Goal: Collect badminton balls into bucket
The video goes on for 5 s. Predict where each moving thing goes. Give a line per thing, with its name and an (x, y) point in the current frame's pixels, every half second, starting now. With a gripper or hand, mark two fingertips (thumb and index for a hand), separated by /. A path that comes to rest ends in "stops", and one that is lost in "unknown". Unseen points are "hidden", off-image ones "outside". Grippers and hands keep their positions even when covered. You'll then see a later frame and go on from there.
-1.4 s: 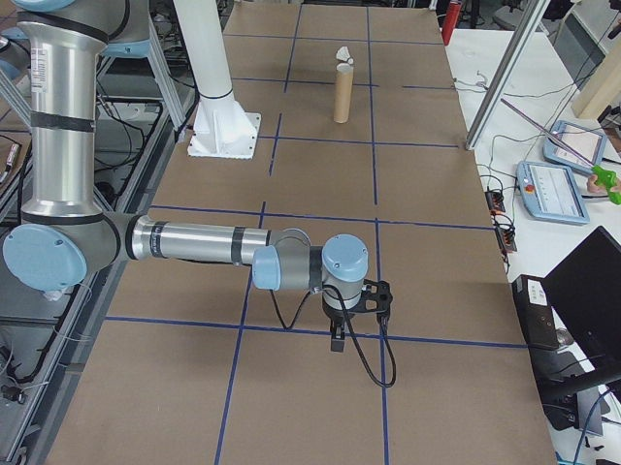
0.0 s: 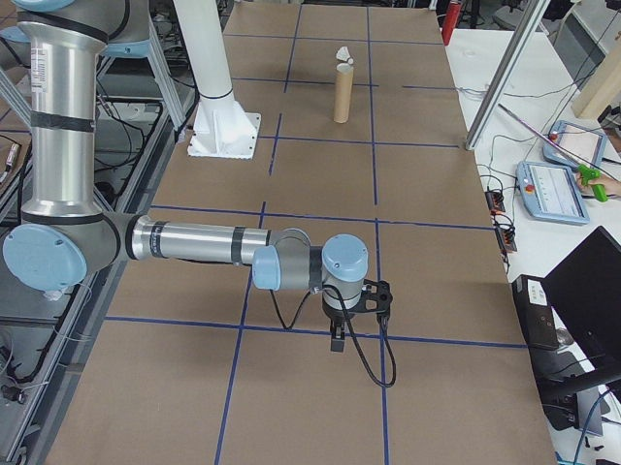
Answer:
white shuttlecock: (344, 55) (344, 55) (344, 55) (344, 55) (344, 55) (344, 55) (344, 55) (344, 55) (344, 52) (342, 46) (341, 40)
left gripper (far arm): outside outside outside (335, 20)/(340, 19) (337, 30)/(343, 28) (339, 41)/(346, 39) (341, 52)/(348, 50) (342, 55)/(349, 53) (342, 53)/(348, 51) (342, 47)/(346, 45) (342, 40)/(344, 38)

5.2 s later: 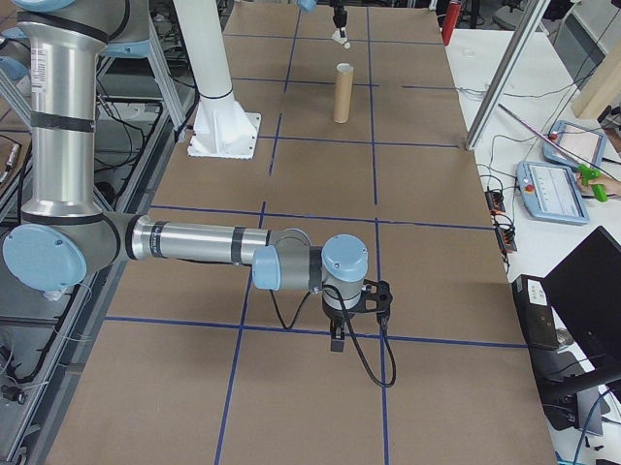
white shuttlecock: (341, 38) (342, 28) (343, 23) (342, 29) (341, 36) (342, 40) (344, 40) (345, 44) (345, 51) (345, 57) (345, 62)
left gripper (far arm): (342, 38)/(343, 36) (343, 28)/(345, 26) (343, 23)/(345, 20) (342, 31)/(344, 27) (341, 38)/(342, 34) (341, 43)/(343, 38) (341, 43)/(346, 39) (342, 46)/(349, 42) (342, 52)/(349, 48) (342, 56)/(349, 53) (340, 60)/(349, 53)

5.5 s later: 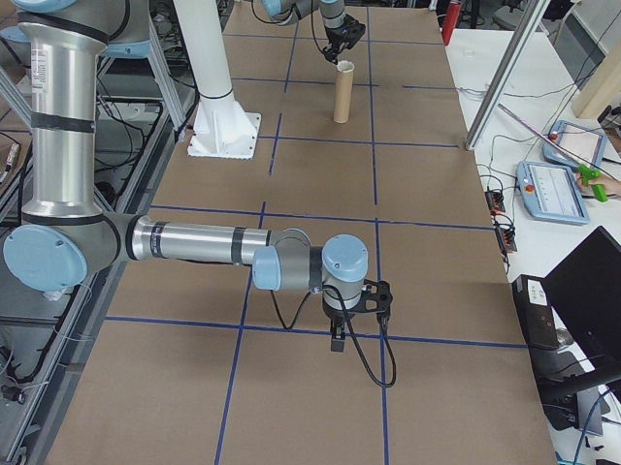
left gripper (far arm): (336, 64)/(349, 48) (336, 50)/(351, 32) (347, 36)/(359, 21) (357, 24)/(366, 13) outside outside outside outside outside outside outside

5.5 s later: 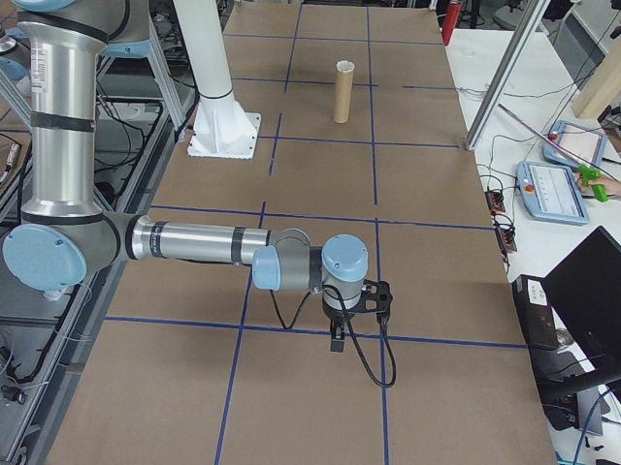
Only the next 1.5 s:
human hand: (588, 182)/(578, 181) (593, 180)/(581, 182) (598, 177)/(584, 183) (601, 175)/(586, 184)

